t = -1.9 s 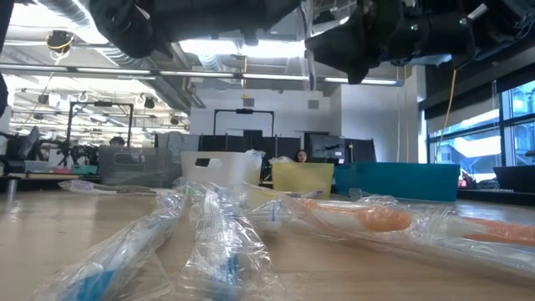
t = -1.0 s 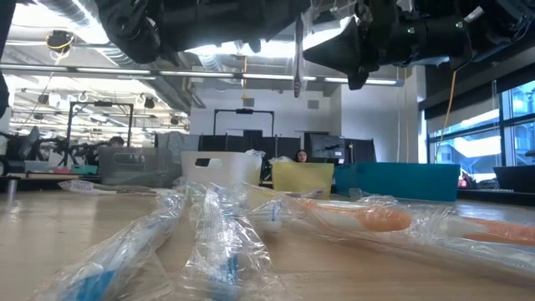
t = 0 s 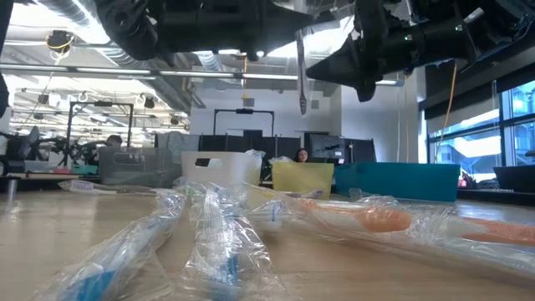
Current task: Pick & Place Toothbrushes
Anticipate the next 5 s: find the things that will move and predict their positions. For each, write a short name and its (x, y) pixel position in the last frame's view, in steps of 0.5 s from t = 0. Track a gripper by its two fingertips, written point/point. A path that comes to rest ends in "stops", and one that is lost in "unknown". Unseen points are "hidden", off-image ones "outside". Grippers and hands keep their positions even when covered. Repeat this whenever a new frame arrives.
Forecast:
wrapped gray toothbrush: (301, 65) (313, 72) (336, 72) (349, 97) (362, 122) (374, 146) (377, 156) (380, 166) hidden hidden hidden
robot's left gripper: (307, 29)/(312, 19) (286, 49)/(296, 40) (261, 83)/(267, 79) (248, 89)/(253, 87) (223, 98)/(227, 96) (212, 108)/(215, 107) (208, 111)/(211, 110) (208, 112)/(211, 111) (201, 118)/(202, 118) (165, 139)/(162, 140) (181, 135)/(166, 136)
robot's right gripper: (307, 74)/(307, 74) (318, 86)/(318, 86) (340, 83)/(340, 83) (355, 113)/(355, 113) (375, 130)/(375, 130) (380, 147)/(380, 147) (387, 170)/(387, 170) (396, 174)/(396, 174) (403, 184)/(403, 184) (400, 184)/(403, 184) (391, 183)/(400, 183)

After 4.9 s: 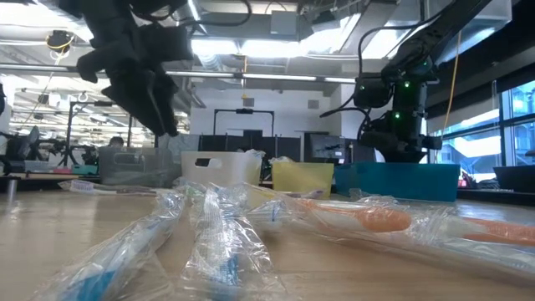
wrapped green toothbrush: (182, 196) (182, 196) (182, 196) (178, 195) (174, 195) (170, 194) (164, 175) (184, 152) (193, 135) (199, 119) (190, 115)
robot's left gripper: (174, 136)/(161, 136) (194, 162)/(169, 169) (197, 189)/(171, 200) (186, 198)/(161, 206) (157, 207)/(144, 209) (145, 209)/(142, 209) (141, 182)/(137, 182) (158, 164)/(155, 163) (197, 148)/(195, 148) (199, 141)/(199, 141) (190, 106)/(191, 106)
robot's right gripper: (391, 184)/(400, 183) (389, 164)/(397, 164) (385, 142)/(391, 144) (384, 141)/(391, 143) (383, 138)/(388, 140) (383, 131)/(388, 132) (374, 128)/(377, 130) (365, 134)/(367, 136) (366, 129)/(367, 130) stops

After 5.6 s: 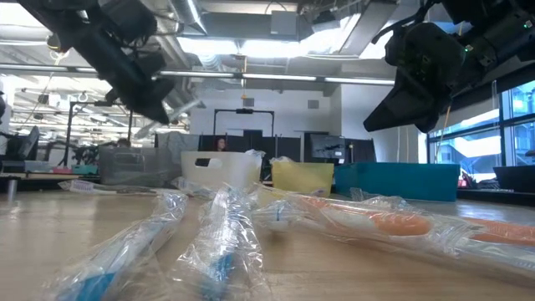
wrapped green toothbrush: (167, 119) (153, 131) (146, 143) (142, 158) (140, 168) (140, 171) (140, 173) stops
robot's left gripper: (167, 123)/(169, 123) (154, 141)/(155, 141) (145, 140)/(147, 140) (141, 160)/(143, 160) (139, 167)/(141, 167) (142, 167)/(144, 167) (142, 167)/(145, 167) (140, 167)/(148, 167) (150, 152)/(162, 151) (157, 126)/(165, 123) (158, 117)/(162, 112)
robot's right gripper: (365, 127)/(366, 129) (364, 126)/(365, 127) (364, 125)/(365, 128) (362, 122)/(363, 125) (362, 123)/(363, 124) (362, 123)/(363, 124) (363, 123)/(363, 124) (360, 119)/(360, 120) (353, 107)/(354, 108) (344, 78)/(344, 80) (355, 69)/(354, 71)

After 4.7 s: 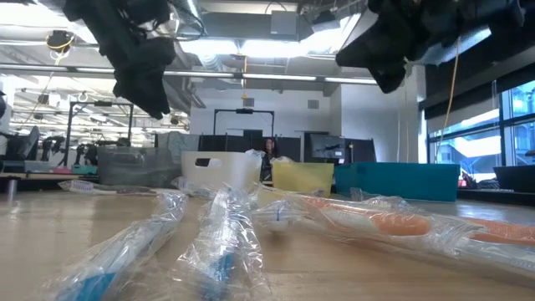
wrapped orange toothbrush: (500, 232) (500, 232) (500, 232) (500, 232) (500, 232) (500, 232) (500, 232) (502, 230) (504, 227) (469, 203) (410, 164)
robot's left gripper: (161, 119)/(167, 114) (145, 129)/(147, 123) (140, 134)/(141, 127) (144, 131)/(146, 124) (145, 130)/(147, 124) (147, 129)/(150, 123) (149, 128)/(152, 121) (147, 129)/(149, 122) stops
robot's right gripper: (338, 60)/(337, 62) (370, 64)/(369, 67) (419, 97)/(418, 99) outside/(533, 133) outside outside outside outside outside outside (430, 146)/(431, 147)

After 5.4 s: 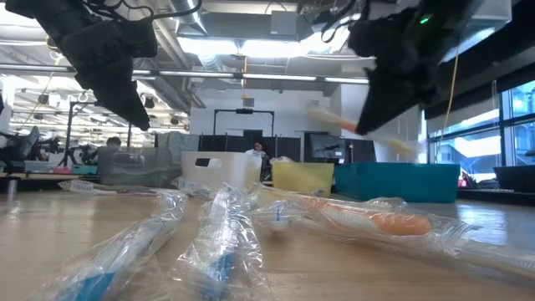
wrapped orange toothbrush: (362, 132) (315, 130) (297, 119) (293, 105) (297, 136) (301, 157) (304, 160) (304, 163) (303, 171) stops
robot's left gripper: (147, 129)/(146, 123) (146, 129)/(144, 123) (146, 129)/(144, 123) (147, 129)/(145, 123) (148, 128)/(146, 122) (167, 115)/(159, 112) (201, 150)/(189, 158) (208, 185)/(196, 196) (208, 192)/(195, 200) (200, 198)/(196, 200) (198, 198)/(196, 200)
robot's right gripper: (361, 133)/(363, 134) (316, 133)/(317, 133) (295, 122)/(297, 122) (293, 109)/(294, 110) (296, 137)/(297, 137) (301, 160)/(302, 160) (305, 165)/(307, 165) (305, 166)/(309, 167) (302, 165)/(312, 168) (305, 159)/(311, 161) (311, 141)/(312, 142)

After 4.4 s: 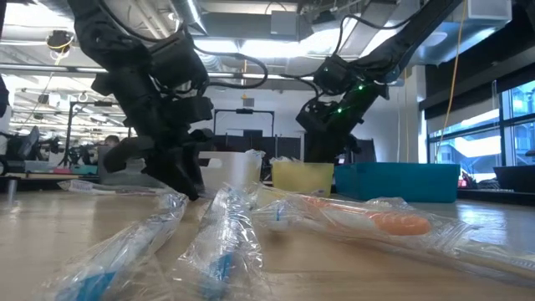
wrapped blue toothbrush: (207, 195) (204, 196) (210, 174) (216, 149) (224, 118) (225, 111) (223, 129) (222, 145) (222, 153) (221, 169) hidden
robot's left gripper: (201, 197)/(195, 200) (198, 198)/(196, 200) (197, 197)/(196, 198) (209, 153)/(208, 154) (223, 120)/(223, 121) (226, 108)/(227, 107) (229, 117)/(231, 116) (233, 145)/(235, 144) (230, 156)/(232, 155) (226, 157)/(234, 156) (228, 144)/(238, 142)
robot's right gripper: (305, 163)/(312, 166) (309, 144)/(311, 145) (323, 145)/(324, 145) (342, 161)/(343, 161) (368, 162)/(368, 162) (362, 148)/(363, 148) (359, 146)/(360, 147) (360, 147)/(360, 147) (360, 146)/(360, 146) (354, 142)/(355, 142) (341, 126)/(341, 126)

